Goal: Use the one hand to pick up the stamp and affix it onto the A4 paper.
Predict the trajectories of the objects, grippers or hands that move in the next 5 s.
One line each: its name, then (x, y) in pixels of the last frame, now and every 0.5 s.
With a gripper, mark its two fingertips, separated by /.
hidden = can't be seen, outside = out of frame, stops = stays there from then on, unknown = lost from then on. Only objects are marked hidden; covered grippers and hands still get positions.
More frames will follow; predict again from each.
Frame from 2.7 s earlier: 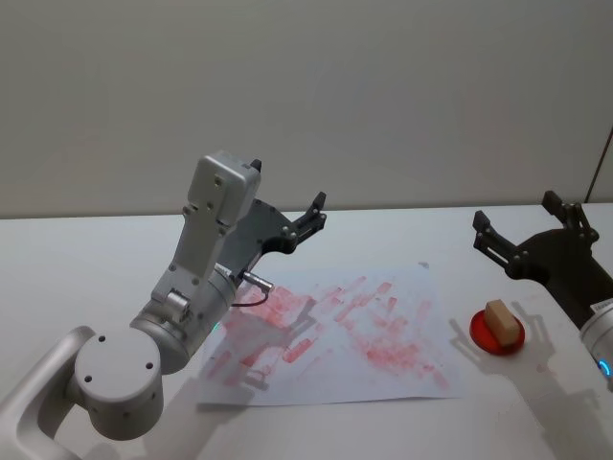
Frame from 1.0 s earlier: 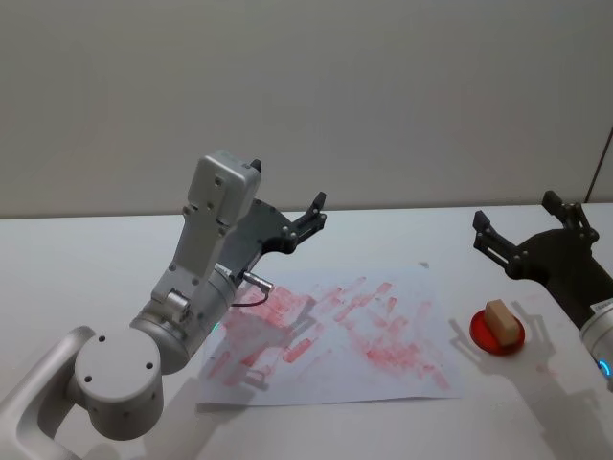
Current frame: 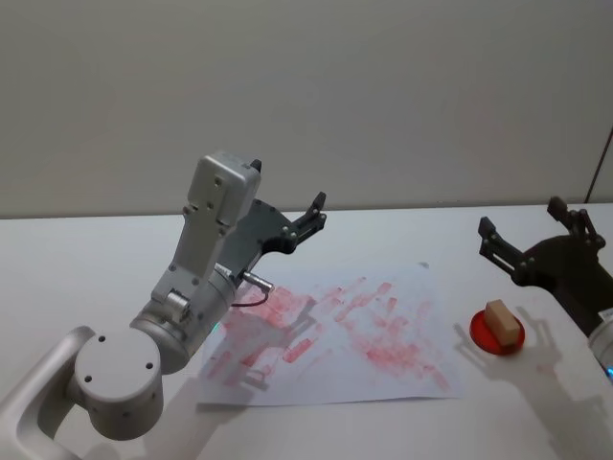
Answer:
wooden stamp: (502, 323) (502, 323) (502, 323) (502, 323) (502, 323) (502, 323) (499, 324) (492, 315) (468, 292) (427, 290) (389, 307)
robot's right gripper: (484, 226)/(549, 206) (507, 256)/(573, 240) (512, 288)/(575, 276) (490, 305)/(548, 293) (473, 318)/(528, 305) (473, 323)/(518, 311) (485, 321)/(505, 316) (487, 317)/(500, 313) (462, 288)/(474, 282) (417, 282)/(427, 274) (380, 313)/(388, 304)

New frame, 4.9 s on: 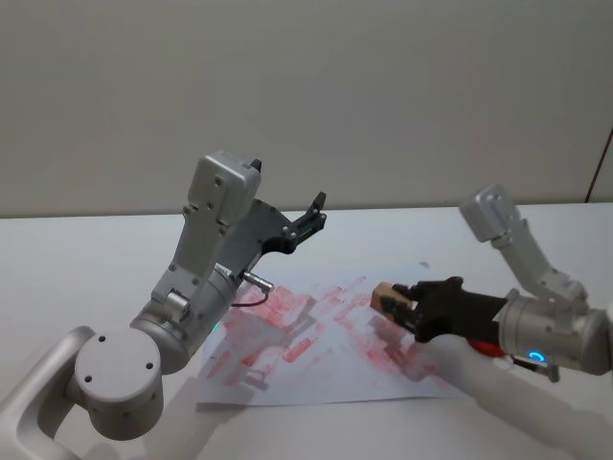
wooden stamp: (392, 302) (379, 326) (374, 335) (377, 307) (401, 262) (451, 255) (485, 291) (496, 313) (500, 325) (494, 318) (490, 316)
robot's right gripper: (385, 305)/(394, 297) (370, 335)/(377, 327) (369, 342)/(376, 334) (371, 314)/(378, 305) (394, 263)/(403, 253) (446, 256)/(457, 247) (482, 297)/(494, 290) (490, 324)/(502, 318) (491, 328)/(502, 322) (482, 318)/(496, 309) (467, 321)/(503, 297)

